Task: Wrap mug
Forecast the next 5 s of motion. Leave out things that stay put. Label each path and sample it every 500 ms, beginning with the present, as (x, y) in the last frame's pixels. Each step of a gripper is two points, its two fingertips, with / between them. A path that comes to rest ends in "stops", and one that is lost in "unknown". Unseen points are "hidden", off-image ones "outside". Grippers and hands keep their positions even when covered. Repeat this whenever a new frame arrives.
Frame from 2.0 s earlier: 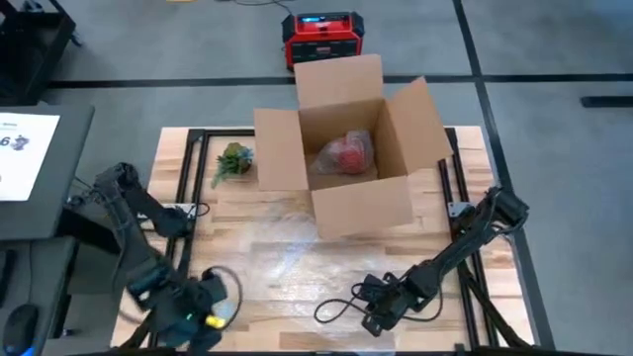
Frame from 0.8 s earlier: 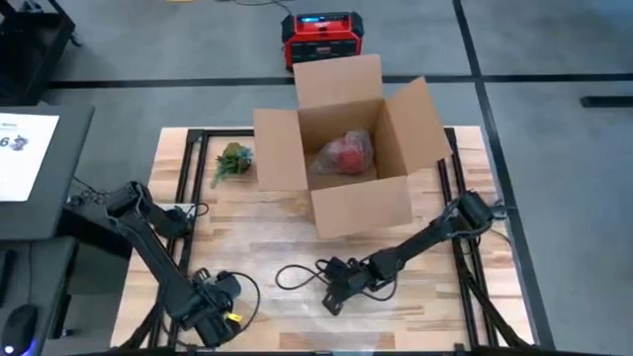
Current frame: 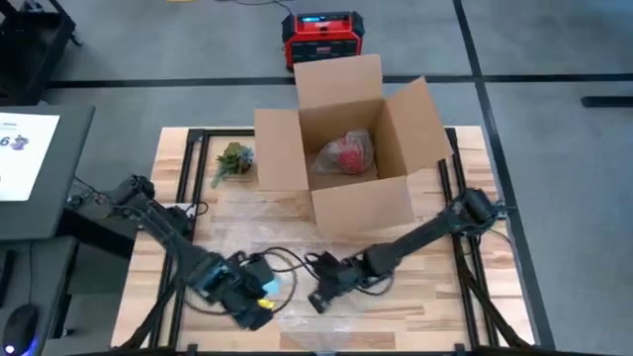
light blue mug: (265, 286) hidden hidden hidden hidden hidden hidden hidden hidden (303, 282) (303, 282)
left gripper: (258, 290)/(253, 284) (294, 283)/(290, 277) (296, 283)/(292, 277) (295, 283)/(291, 277) (295, 284)/(291, 278) (295, 284)/(291, 278) (296, 284)/(292, 278) (296, 286)/(297, 276) (291, 285)/(297, 270) (274, 275)/(282, 256) (246, 254)/(252, 234)
right gripper: (328, 290)/(324, 280) (382, 312)/(378, 295) (386, 315)/(382, 298) (383, 314)/(379, 296) stops

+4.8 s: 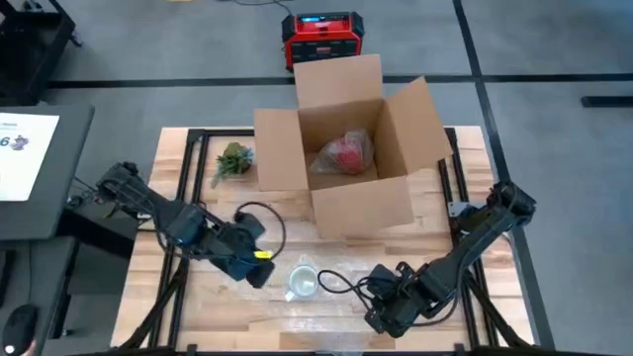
clear bubble wrap sheet: (299, 277) (299, 277) (299, 277) (299, 277) (300, 277) (305, 281) (313, 287) (322, 290) (324, 293) stops
left gripper: (254, 263)/(262, 243) (232, 239)/(237, 220) (225, 226)/(228, 207) (232, 228)/(238, 212) (244, 229)/(247, 221) (267, 246)/(268, 243) (295, 271)/(296, 268) (323, 280)/(324, 277) (335, 290)/(336, 287) (321, 299)/(324, 294) (279, 302)/(283, 296)
right gripper: (380, 311)/(376, 293) (379, 311)/(375, 294) (381, 315)/(377, 299) (377, 318)/(374, 306) (377, 318)/(375, 312) (372, 311)/(371, 306) (363, 295)/(362, 291) (355, 273)/(356, 267) (362, 270)/(368, 256) (359, 287)/(364, 269) (340, 310)/(345, 285)

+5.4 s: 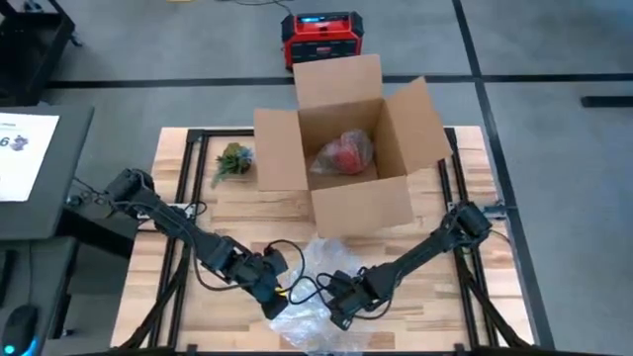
light blue mug: (305, 283) (315, 285) (320, 287) (320, 287) (320, 287) (320, 287) (321, 287) (325, 287) (325, 287) (325, 287) hidden
clear bubble wrap sheet: (325, 295) (336, 291) (342, 288) stops
left gripper: (283, 302)/(287, 296) (283, 302)/(287, 296) (277, 302)/(280, 296) (269, 288)/(273, 283) (263, 288)/(266, 284) (266, 286)/(269, 282) (271, 280)/(273, 276) (274, 277)/(276, 273) (274, 276)/(276, 272) (274, 277)/(276, 273) (270, 286)/(271, 282)
right gripper: (332, 309)/(338, 284) (349, 303)/(356, 270) (364, 298)/(373, 261) (359, 297)/(364, 271) (367, 298)/(366, 278) (367, 294)/(366, 283) (365, 287)/(364, 282) (383, 279)/(381, 273) (381, 281)/(378, 266) (372, 295)/(372, 267) (347, 302)/(350, 266)

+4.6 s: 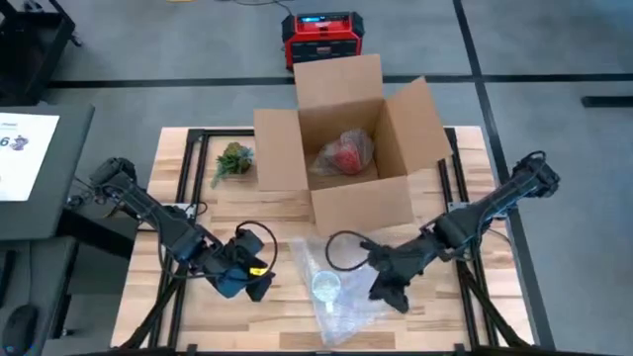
light blue mug: (325, 287) hidden hidden hidden (334, 283) (336, 280) (336, 278) (336, 276) stops
clear bubble wrap sheet: (345, 286) (346, 285) (350, 282) (353, 279) (355, 277) (356, 276) (357, 276) (357, 276) (359, 275) (360, 275) (365, 274)
left gripper: (274, 277)/(276, 273) (269, 288)/(270, 284) stops
right gripper: (370, 299)/(371, 267) (341, 303)/(345, 266) (328, 304)/(335, 264) (326, 299)/(336, 261) (325, 295)/(335, 259) (325, 295)/(335, 258) (326, 294)/(337, 256) (325, 296)/(336, 256) (329, 294)/(339, 255) stops

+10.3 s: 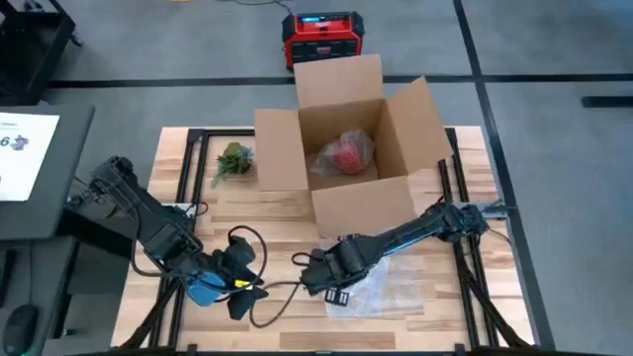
left gripper: (268, 296)/(269, 292) (268, 296)/(269, 292) (268, 296)/(269, 292) (268, 297)/(269, 293) (268, 297)/(269, 293) (268, 297)/(269, 293) (268, 297)/(269, 293) (269, 299)/(270, 295) (272, 298)/(273, 294) (274, 293)/(275, 289) (278, 287)/(279, 283)
right gripper: (338, 295)/(346, 247) (340, 296)/(348, 248) (345, 294)/(352, 250) (347, 291)/(353, 255) (350, 289)/(356, 260) (373, 290)/(386, 261) (388, 291)/(406, 267) (380, 292)/(393, 277) (365, 288)/(370, 282) (345, 264)/(348, 260) (340, 260)/(342, 256)

